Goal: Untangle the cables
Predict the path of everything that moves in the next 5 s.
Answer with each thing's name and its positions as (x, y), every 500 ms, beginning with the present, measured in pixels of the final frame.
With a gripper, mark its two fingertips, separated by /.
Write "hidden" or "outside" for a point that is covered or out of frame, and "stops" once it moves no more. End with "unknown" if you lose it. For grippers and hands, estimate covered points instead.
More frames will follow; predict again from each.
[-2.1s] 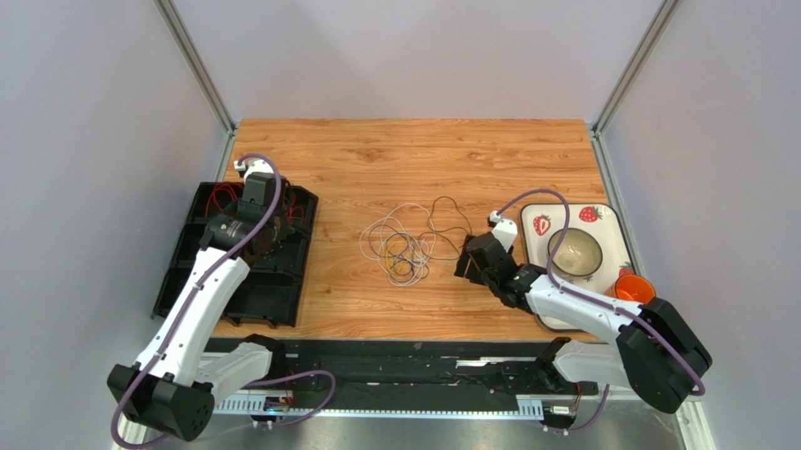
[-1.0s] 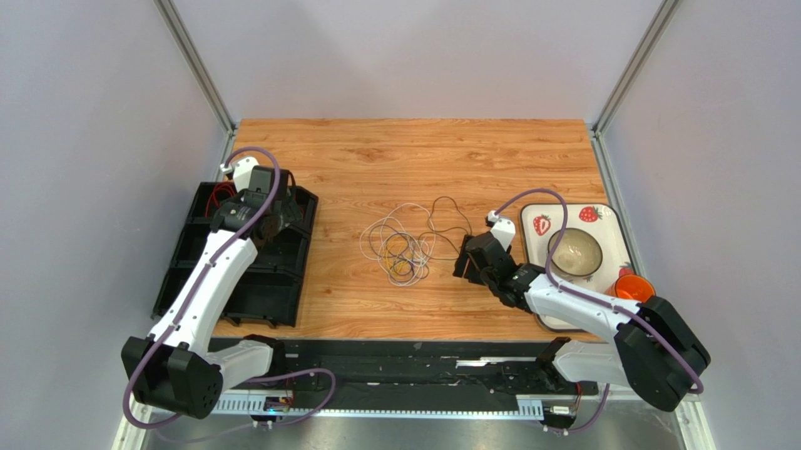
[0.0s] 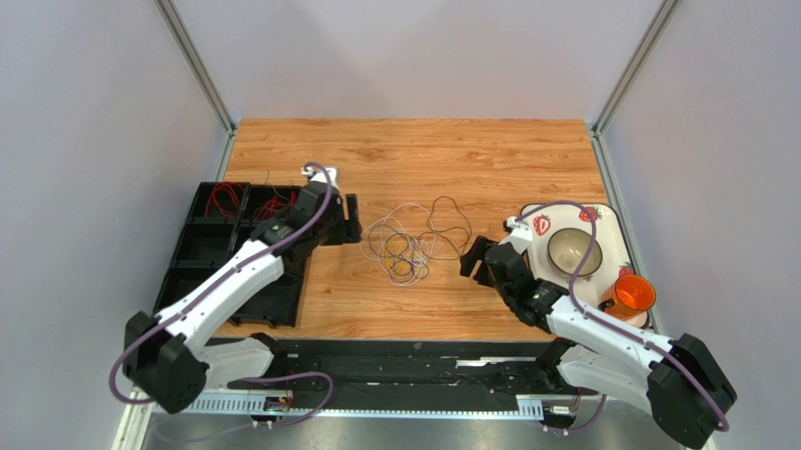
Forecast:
blue cable: (400, 254) (400, 254) (400, 254) (400, 254) (402, 253) (403, 238) (444, 149) (422, 257) (416, 269) stops
yellow cable: (399, 256) (399, 256) (399, 256) (399, 256) (399, 256) (404, 245) (448, 192) stops
robot's left gripper: (334, 231)/(360, 229) (366, 226)/(390, 228) (363, 224)/(381, 223) (363, 231)/(373, 230) (371, 233)/(376, 232) (393, 184)/(393, 184) (395, 147)/(395, 147) (400, 251)/(400, 251) (407, 250)/(427, 257) (397, 245)/(416, 251) (345, 243)/(366, 248)
robot's right gripper: (462, 259)/(487, 265) (465, 250)/(489, 257) (455, 244)/(478, 249) (454, 247)/(477, 252) (454, 247)/(477, 252) (454, 247)/(476, 252) (454, 247)/(476, 252) (454, 247)/(476, 252) (455, 246)/(478, 252) (430, 250)/(453, 250) (406, 252)/(428, 248)

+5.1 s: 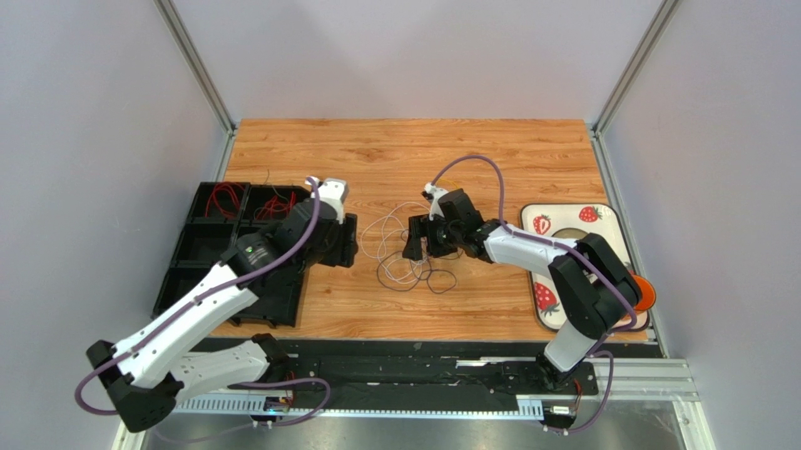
blue cable: (416, 271) (416, 271) (416, 271) (412, 274) (410, 275) (406, 269) (368, 210) (337, 207) (292, 228) (258, 280) (246, 296)
robot's left gripper: (336, 243)/(357, 247) (307, 250)/(329, 254) (307, 250)/(329, 254) (307, 250)/(329, 254) (307, 249)/(328, 253) (306, 249)/(327, 253) (247, 257)/(284, 249) (227, 262)/(252, 249) (199, 267)/(230, 245) (189, 270)/(217, 248) (192, 265)/(224, 246)
robot's right gripper: (403, 255)/(426, 250) (396, 270)/(417, 261) (405, 263)/(421, 256) (393, 265)/(410, 258) (399, 269)/(407, 266) (401, 261)/(402, 261) (374, 188)/(374, 188) (335, 178)/(335, 178) (291, 204)/(291, 204) (247, 262)/(247, 262) (220, 266)/(220, 266)

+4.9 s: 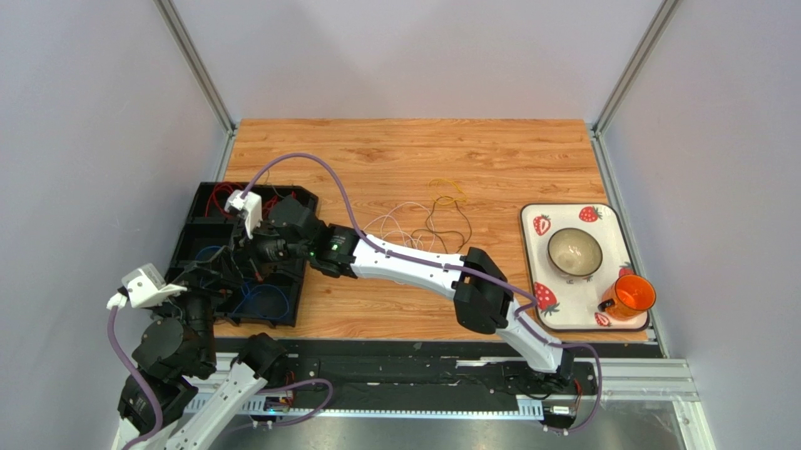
robot's left gripper: (193, 265)/(224, 246) (189, 267)/(222, 248) (190, 267)/(224, 249) (192, 267)/(226, 249) (215, 264)/(249, 253) (316, 226)/(346, 228) (368, 233)/(392, 237) (410, 220)/(426, 224) (420, 221)/(433, 224) (424, 222)/(434, 224) (429, 222)/(429, 222)
robot's right gripper: (226, 268)/(226, 268) (224, 278)/(224, 278) (239, 281)/(244, 275) (259, 285)/(268, 275) (296, 248)/(309, 238) (409, 229)/(440, 224) (464, 235)/(493, 241) (476, 246)/(501, 254) (468, 240)/(492, 249) stops

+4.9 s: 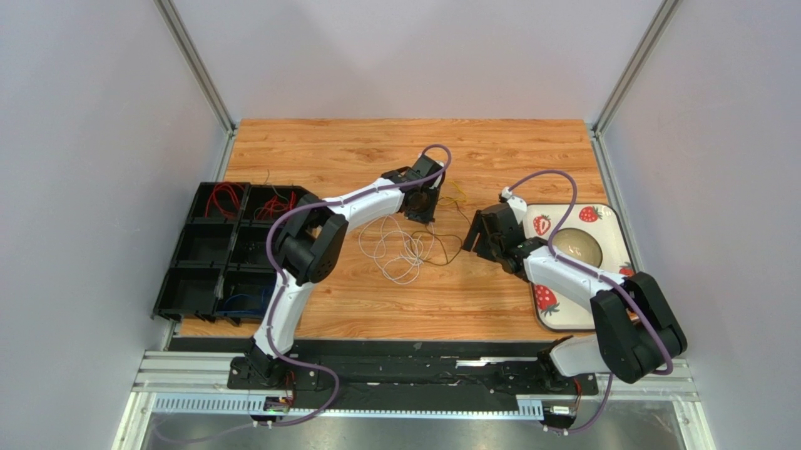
dark brown cable: (442, 236) (441, 201) (433, 182) (401, 188) (306, 173) (250, 186) (256, 205) (262, 208) (265, 225) (269, 236) (274, 242)
robot's left gripper: (429, 223)/(429, 223) (428, 184)/(428, 184) (416, 185)/(416, 185) (383, 152)/(383, 152) (278, 133)/(278, 133) (186, 140)/(186, 140) (189, 162)/(189, 162) (223, 186)/(223, 186) (231, 209)/(231, 209) (230, 235)/(230, 235) (250, 245)/(250, 245)

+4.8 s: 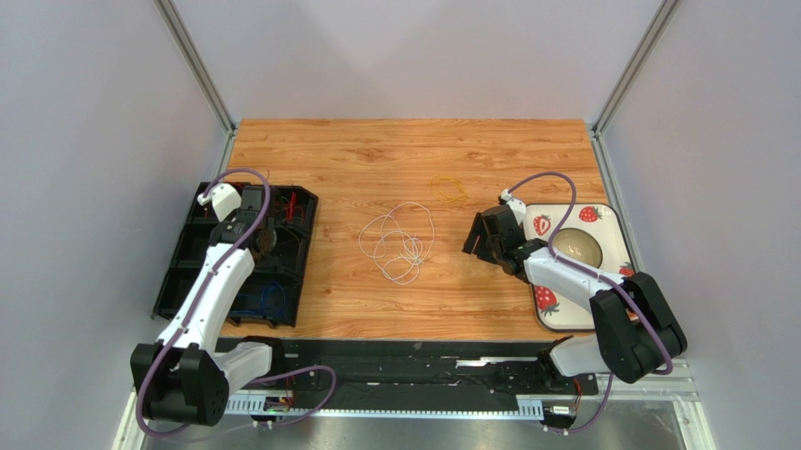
robot's left gripper: (244, 245)/(244, 245) (268, 244)/(268, 243) (253, 237)/(264, 229) (289, 231)/(298, 229) (309, 241)/(321, 241) (308, 238)/(315, 238) (308, 240)/(313, 240) (310, 243)/(310, 243) (298, 233)/(298, 233) (284, 237)/(284, 237) (280, 233)/(291, 230)

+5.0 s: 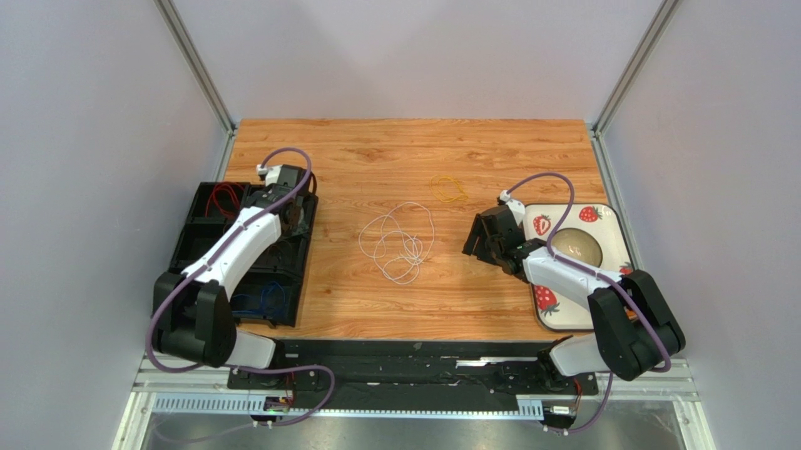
white cable: (398, 243) (398, 243) (398, 243) (398, 243) (398, 243) (398, 242) (402, 220) (396, 236) (383, 246) stops
robot's left gripper: (280, 234)/(291, 231) (329, 225)/(352, 225) (388, 260)/(407, 265) (400, 265)/(420, 273) (409, 271)/(421, 276) (412, 272)/(412, 272) (404, 167)/(404, 167) (381, 248)/(381, 248) (360, 258)/(383, 264) (328, 252)/(359, 254) (334, 268)/(364, 272)
robot's right gripper: (466, 246)/(487, 253) (466, 246)/(487, 253) (466, 246)/(487, 253) (466, 246)/(487, 253) (466, 246)/(487, 253) (466, 246)/(487, 253) (466, 246)/(487, 253) (463, 247)/(484, 254) (448, 244)/(468, 248) stops

